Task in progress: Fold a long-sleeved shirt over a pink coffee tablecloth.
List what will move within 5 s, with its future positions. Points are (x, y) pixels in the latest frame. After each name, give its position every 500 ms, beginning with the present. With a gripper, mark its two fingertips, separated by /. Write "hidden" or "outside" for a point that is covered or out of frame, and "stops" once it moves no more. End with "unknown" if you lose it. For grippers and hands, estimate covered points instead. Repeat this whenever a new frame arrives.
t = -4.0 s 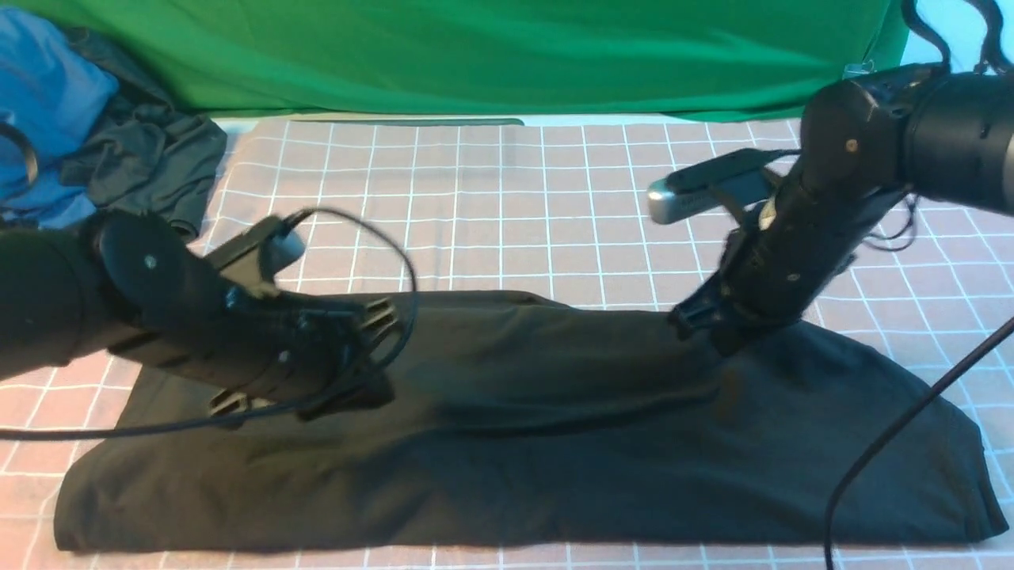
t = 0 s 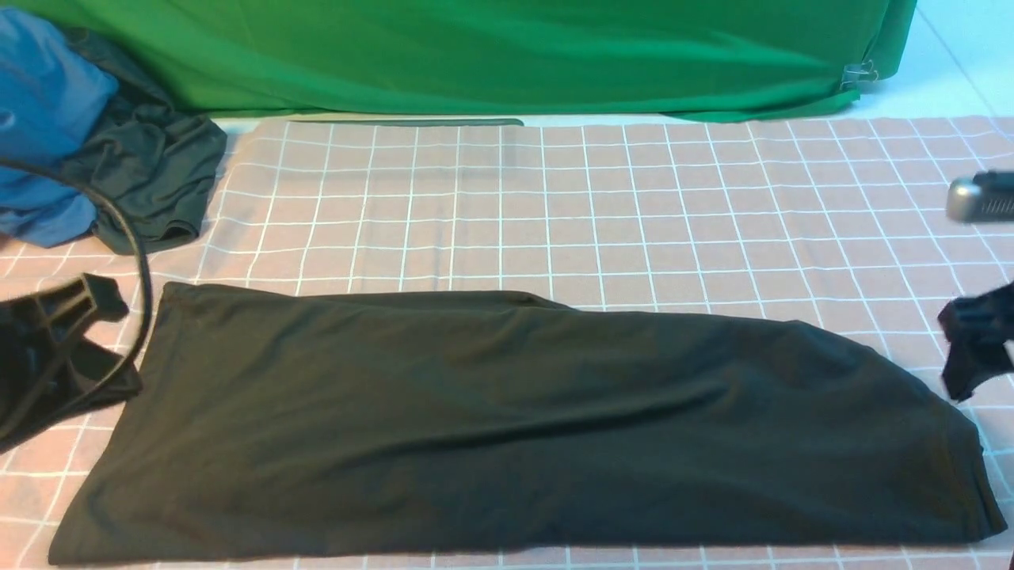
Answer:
dark long-sleeved shirt: (513, 427) (515, 427) (535, 425) (594, 417) (542, 404) (497, 412) (453, 421) (441, 424) stops
robot's left gripper: (106, 376)/(108, 375) (98, 385)/(100, 384) (105, 382)/(107, 381) (107, 383)/(109, 382) (119, 369)/(121, 368) (122, 365)/(124, 364) (122, 365)/(124, 364) (122, 365)/(124, 364) (123, 364)/(125, 363) (297, 365)/(299, 364) (287, 503)/(289, 502)
robot's right gripper: (943, 373)/outside (908, 441)/(986, 444) (967, 446)/(982, 447) outside (728, 107)/(743, 111) (403, 195)/(419, 198) (286, 274)/(303, 277) (255, 318)/(277, 321) (297, 310)/(341, 304) (582, 147)/(587, 145) (594, 154)/(599, 152)

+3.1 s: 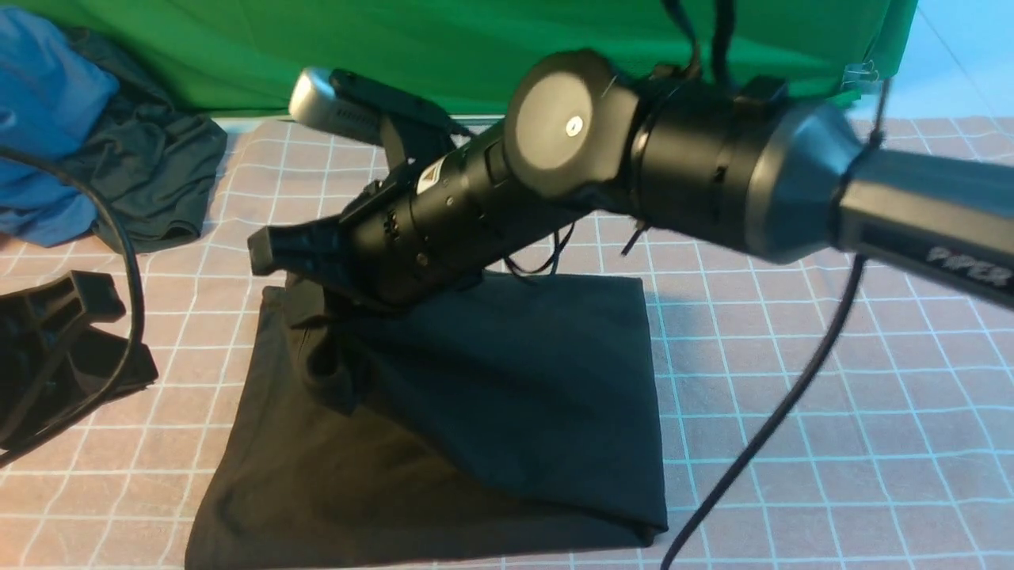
robot's left gripper: (122, 365)/(124, 364) (122, 365)/(124, 364) (134, 358)/(136, 357) (320, 387)/(322, 386) (273, 536)/(275, 535) (291, 387)/(293, 386) (277, 482)/(279, 482) (282, 350)/(284, 349) (235, 425)/(237, 424) (364, 327)/(366, 326) (422, 370)/(423, 369)
robot's right gripper: (283, 280)/(300, 283) (247, 328)/(282, 332) (371, 276)/(391, 271) (590, 150)/(594, 148) (594, 154)/(598, 151) (594, 154)/(598, 152) (594, 154)/(599, 152) (593, 151)/(598, 148) (590, 146)/(596, 143) (595, 171)/(603, 167) (609, 299)/(616, 295)

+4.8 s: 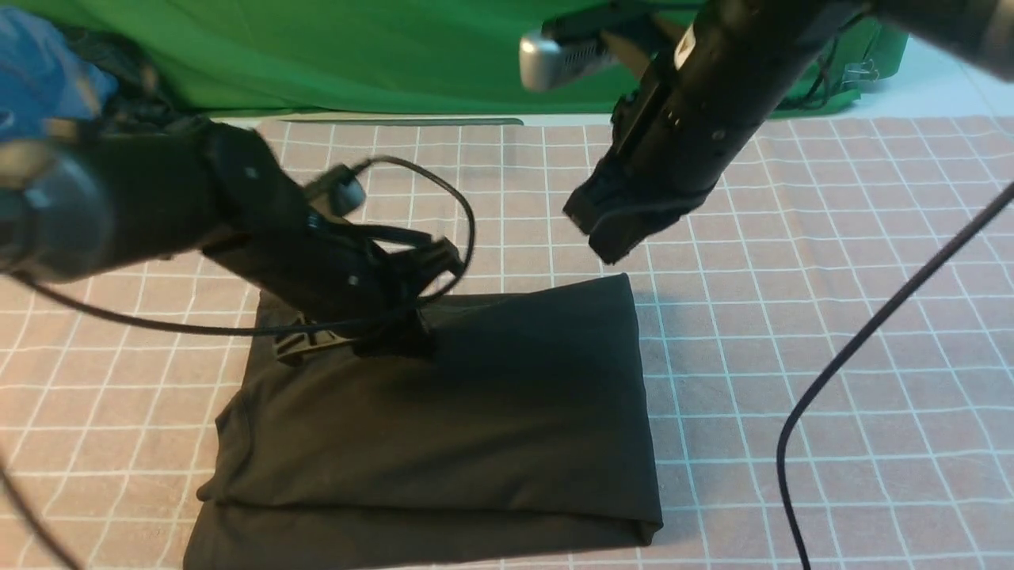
robot's left gripper: (427, 342)/(429, 341) (411, 346)/(413, 346) (385, 438)/(387, 438) (292, 291)/(294, 290) (60, 416)/(62, 416) (80, 410)/(82, 410) (75, 409)/(77, 409) (16, 440)/(18, 440) (40, 488)/(42, 487) stops
robot's right gripper: (586, 233)/(593, 229) (615, 413)/(621, 409) (608, 452)/(615, 448) (751, 90)/(761, 84) outside outside outside outside outside outside outside

